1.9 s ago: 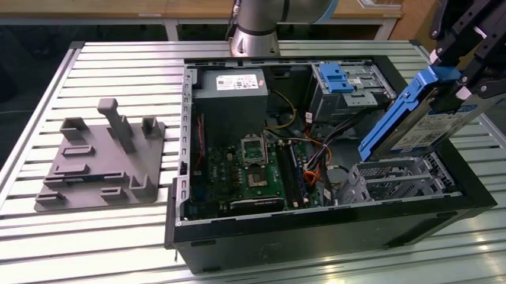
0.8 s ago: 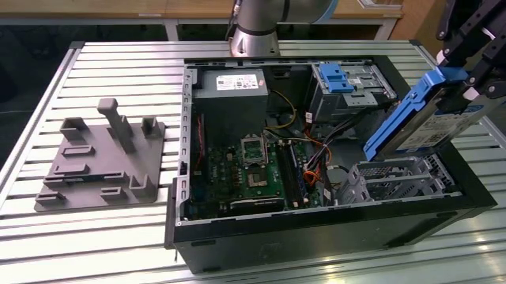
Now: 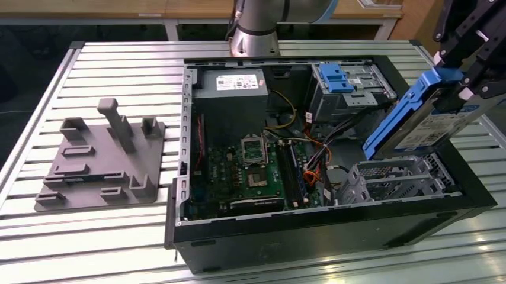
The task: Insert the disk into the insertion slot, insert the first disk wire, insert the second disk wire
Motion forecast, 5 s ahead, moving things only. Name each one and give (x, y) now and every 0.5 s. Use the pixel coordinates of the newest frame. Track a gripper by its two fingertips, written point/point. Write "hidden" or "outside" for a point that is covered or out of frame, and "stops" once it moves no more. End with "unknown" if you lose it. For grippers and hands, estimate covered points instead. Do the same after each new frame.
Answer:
hard disk in blue caddy: (436, 115) (435, 117) (435, 119) (434, 121) (434, 123) (433, 126) (431, 129) (429, 131) (427, 133) (426, 135) (424, 137)
gripper: (429, 88)/(441, 106) (429, 90)/(441, 108) (428, 92)/(440, 110) (427, 95)/(439, 112) (427, 98)/(439, 116) (427, 101)/(439, 119) (426, 104)/(438, 122) (424, 107)/(435, 125) (422, 109)/(433, 127) (419, 112)/(431, 130) (419, 113)/(430, 131)

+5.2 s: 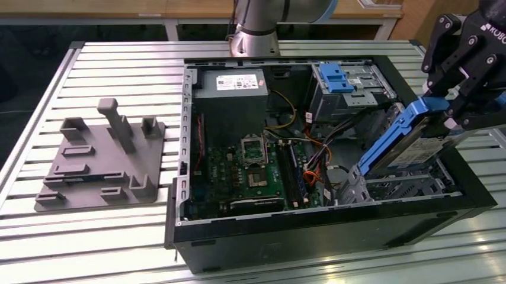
hard disk in blue caddy: (424, 138) (422, 140) (421, 142) (421, 142) (423, 141) (421, 144) (419, 147) (417, 150) (393, 171) (379, 186) (376, 189)
gripper: (419, 114)/(430, 132) (417, 117)/(428, 135) (415, 119)/(426, 137) (415, 120)/(425, 137) (418, 118)/(429, 136) (420, 118)/(431, 136) (417, 123)/(427, 140) (413, 128)/(424, 145) (410, 129)/(422, 151) stops

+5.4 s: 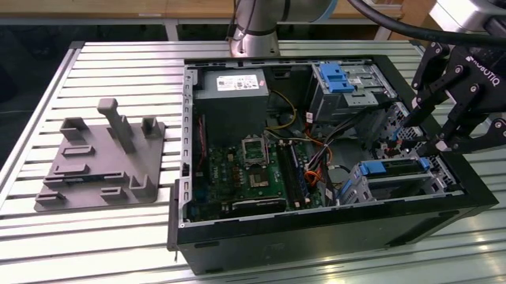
gripper: (409, 127)/(424, 153) (409, 126)/(424, 152) (410, 122)/(425, 148) (417, 121)/(432, 146) (427, 121)/(443, 146) (434, 120)/(451, 145) (432, 119)/(449, 142) (430, 119)/(448, 140) (428, 121)/(444, 142) (421, 119)/(436, 139) (413, 112)/(426, 130)

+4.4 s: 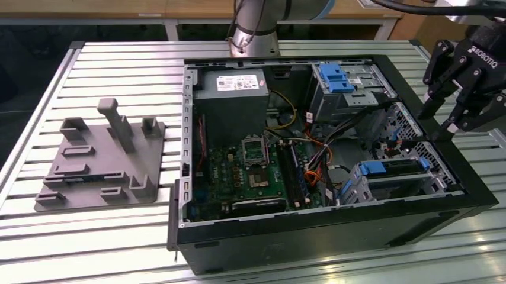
gripper: (423, 120)/(438, 140) (414, 113)/(428, 132) (411, 112)/(424, 129) (412, 114)/(426, 130) (412, 115)/(427, 132) (411, 118)/(426, 135) (409, 121)/(425, 138) (409, 124)/(424, 141) (407, 127)/(422, 143) (408, 129)/(419, 143) (408, 133)/(420, 146)

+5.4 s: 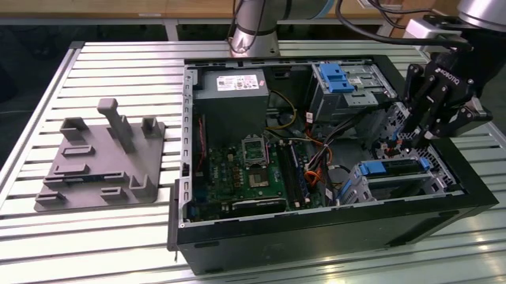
gripper: (407, 134)/(418, 148) (406, 136)/(417, 149) (408, 140)/(414, 147) (407, 140)/(413, 147) (407, 140)/(413, 147) (407, 141)/(413, 148) (407, 141)/(412, 148) (408, 143)/(410, 146) stops

